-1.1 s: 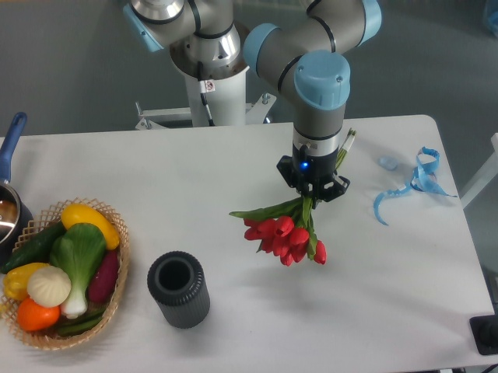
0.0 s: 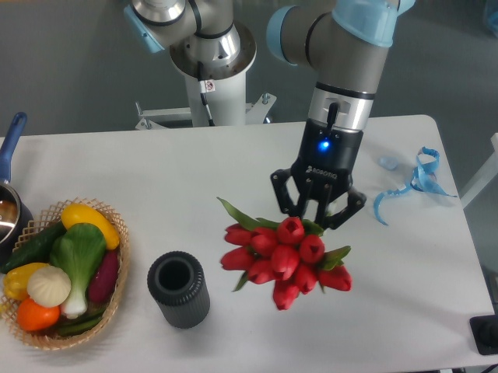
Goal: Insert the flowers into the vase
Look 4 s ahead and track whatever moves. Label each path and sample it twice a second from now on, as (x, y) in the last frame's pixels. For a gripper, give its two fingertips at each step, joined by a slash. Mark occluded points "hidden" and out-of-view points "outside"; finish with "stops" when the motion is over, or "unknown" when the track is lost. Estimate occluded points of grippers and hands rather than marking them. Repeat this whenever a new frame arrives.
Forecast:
red tulip bouquet: (287, 253) (210, 239) (143, 233) (121, 249) (121, 250) (130, 247) (155, 250) (155, 265) (154, 272)
gripper: (308, 244)/(308, 244) (230, 254)/(230, 254) (148, 251)/(148, 251) (134, 276)/(134, 276) (135, 271)/(135, 271) (143, 269)/(141, 266) (170, 287)/(152, 257) (212, 284)/(181, 243) (225, 278)/(192, 240)

